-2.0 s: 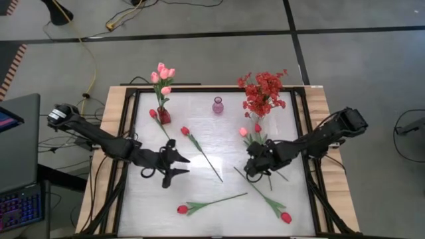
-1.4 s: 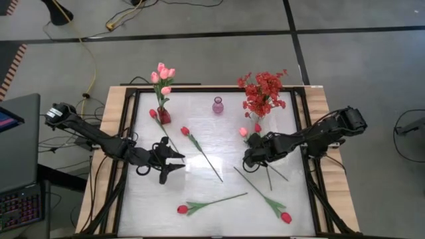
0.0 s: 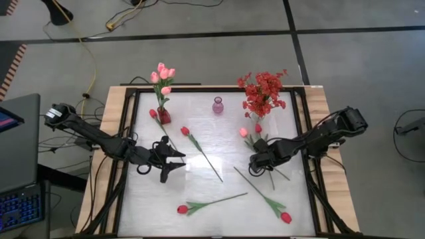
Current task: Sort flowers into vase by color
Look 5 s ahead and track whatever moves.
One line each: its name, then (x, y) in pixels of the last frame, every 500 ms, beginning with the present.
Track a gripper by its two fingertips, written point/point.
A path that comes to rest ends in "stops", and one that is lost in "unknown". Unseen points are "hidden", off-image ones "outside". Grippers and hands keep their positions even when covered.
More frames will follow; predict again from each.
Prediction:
pink tulip: (264, 154) (263, 155) (250, 153) (232, 150) (211, 141) (189, 129) (191, 123) (191, 118) stops
robot's left gripper: (186, 156)/(186, 164) (186, 156)/(186, 164) (186, 157)/(186, 165) (186, 157)/(186, 165) (185, 159)/(185, 167) (178, 142)/(179, 151) (183, 130)/(183, 138) (190, 130)/(190, 139) (191, 123)/(191, 131) (194, 126)/(194, 133) (191, 126)/(191, 126)
robot's right gripper: (257, 160)/(263, 155) (260, 160)/(262, 158) (252, 161)/(252, 161) (227, 161)/(227, 161) (214, 153)/(214, 153) (190, 133)/(190, 133) (190, 128)/(190, 128) (190, 127)/(190, 127) (190, 124)/(190, 124) stops

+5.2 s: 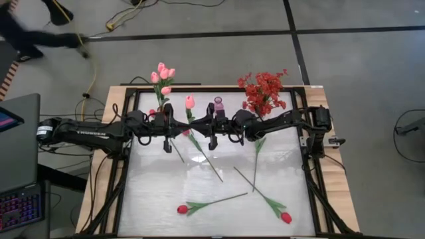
pink tulip: (190, 118) (183, 109) (146, 91) (139, 91) (137, 90) (142, 92) (149, 95) (152, 94) stops
robot's left gripper: (191, 126)/(191, 126) (184, 118)/(184, 118) (156, 102)/(156, 102) (146, 99)/(146, 99) (146, 98)/(146, 98) (151, 102)/(151, 102) (157, 107)/(157, 107) (158, 107)/(158, 107) (156, 106)/(160, 109) (155, 103)/(161, 108) (153, 100)/(158, 106)
robot's right gripper: (189, 125)/(189, 122) (190, 121)/(191, 112) stops

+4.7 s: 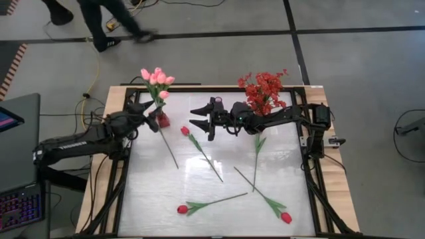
red tulip: (201, 153) (201, 153) (201, 153) (201, 153) (201, 153) (201, 153) (203, 151) (207, 131) (199, 106) (203, 89) (209, 81)
robot's left gripper: (155, 102)/(161, 107) (154, 101)/(159, 108) (170, 135)/(171, 142) (176, 143)/(176, 149) (177, 143)/(177, 150) (177, 143)/(177, 149) (177, 143)/(177, 149) (172, 138)/(173, 145) (172, 137)/(173, 143) stops
robot's right gripper: (190, 120)/(191, 111) (185, 122)/(187, 114) (197, 138)/(200, 131) (199, 149)/(204, 144) (199, 159)/(204, 153) (205, 156)/(207, 153) (206, 152)/(206, 152) (212, 135)/(212, 135) (200, 106)/(200, 106) (206, 88)/(206, 88) (211, 81)/(212, 80)

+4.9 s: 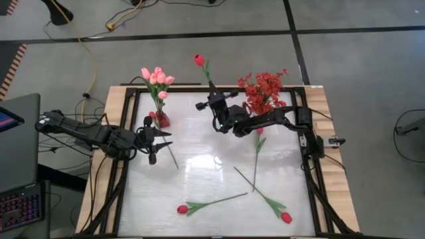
robot's left gripper: (172, 135)/(173, 142) (171, 134)/(173, 140) (171, 134)/(172, 140) (171, 134)/(172, 140) (171, 134)/(172, 140) (171, 134)/(172, 140) (172, 136)/(172, 142) (172, 133)/(174, 140) (178, 139)/(180, 145) (164, 148)/(168, 150) (162, 147)/(167, 147)
robot's right gripper: (211, 82)/(211, 82) (211, 81)/(212, 81) (213, 85)/(214, 85) (212, 87)/(215, 86) (210, 90)/(215, 88) (208, 93)/(214, 91) (209, 109)/(216, 106) (231, 106)/(238, 101) (243, 139)/(245, 131) (238, 149)/(239, 141) (243, 153)/(244, 146)

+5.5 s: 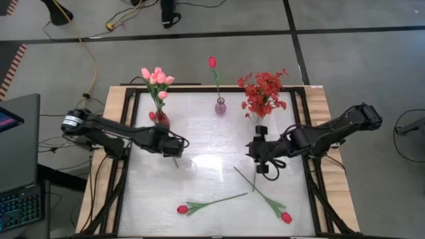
red tulip: (163, 139) (163, 139) (163, 139) (164, 140) (164, 140) (164, 148) (165, 160) (180, 163) (198, 160) (196, 160) (194, 160)
dark red glass vase: (163, 119) (163, 119) (163, 119) (163, 119) (164, 119) (169, 120) stops
robot's left gripper: (166, 140)/(171, 141) (166, 143)/(171, 143) (164, 145)/(170, 144) (165, 144)/(170, 143) (167, 145)/(167, 145) (163, 157)/(163, 157) (163, 163)/(163, 163) (178, 172)/(178, 172) (193, 164)/(193, 164) (188, 160)/(190, 163) (194, 154)/(198, 159)
robot's right gripper: (246, 154)/(246, 146) (249, 161)/(248, 153) (248, 161)/(248, 153) (246, 161)/(245, 153) (246, 161)/(246, 153) (248, 164)/(247, 156) (247, 164)/(246, 156) stops

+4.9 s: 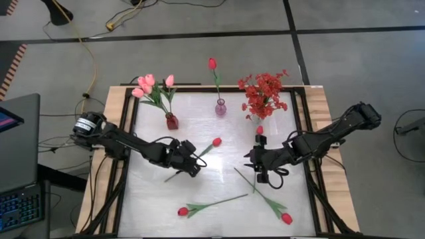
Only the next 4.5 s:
red tulip: (194, 160) (194, 160) (194, 161) (202, 153) (216, 159) (222, 164) (226, 161) (229, 159) stops
robot's left gripper: (193, 153)/(198, 158) (197, 157)/(200, 161) (197, 159)/(197, 159) (200, 150)/(200, 150) (215, 158)/(215, 158) (218, 165)/(218, 165) (221, 165)/(221, 165) (224, 161)/(224, 161) (224, 158)/(224, 160) (223, 153)/(224, 161)
robot's right gripper: (244, 165)/(244, 157) (245, 164)/(245, 157) (244, 164)/(244, 156) (244, 164)/(244, 156) (232, 166)/(232, 158) (232, 173)/(230, 163) (228, 164)/(227, 155) (228, 163)/(227, 154) (227, 157)/(227, 156) (227, 157)/(227, 156)

